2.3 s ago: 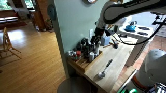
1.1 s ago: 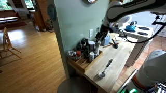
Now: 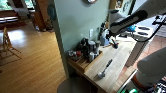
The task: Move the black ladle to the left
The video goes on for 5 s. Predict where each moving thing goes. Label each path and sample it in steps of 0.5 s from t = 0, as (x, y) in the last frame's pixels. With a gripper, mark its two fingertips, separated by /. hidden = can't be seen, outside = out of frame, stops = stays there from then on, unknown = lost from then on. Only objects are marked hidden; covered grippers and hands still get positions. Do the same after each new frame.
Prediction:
gripper: (115, 37)/(108, 40) (118, 38)/(113, 43) (117, 42)/(112, 46) (115, 41)/(111, 46) (115, 42)/(112, 47) (115, 42)/(111, 47) (116, 42)/(112, 47) (118, 42)/(114, 46) (118, 43)/(115, 46) (118, 44)/(117, 45) (119, 42)/(119, 42)

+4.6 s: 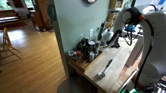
black ladle: (115, 44) (116, 43) (118, 41) (121, 43) (120, 45) (119, 48) (119, 49) (119, 50) (121, 52) (124, 55) (121, 54)
gripper: (118, 43)/(118, 44) (120, 42)/(120, 42) (123, 41)/(123, 41) (126, 43)/(126, 43) (129, 48)/(129, 48) (128, 51)/(128, 51) (124, 53)/(124, 53) (124, 53)/(124, 53) (127, 57)/(126, 57) (130, 60)/(129, 60) (127, 59)/(127, 59)

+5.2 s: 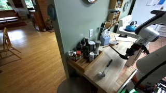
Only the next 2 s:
black ladle: (120, 53) (115, 54) (113, 57) stops
gripper: (125, 58)/(125, 58) (120, 58)/(120, 58) (119, 60)/(119, 60) (122, 57)/(119, 57) (131, 48)/(125, 46)

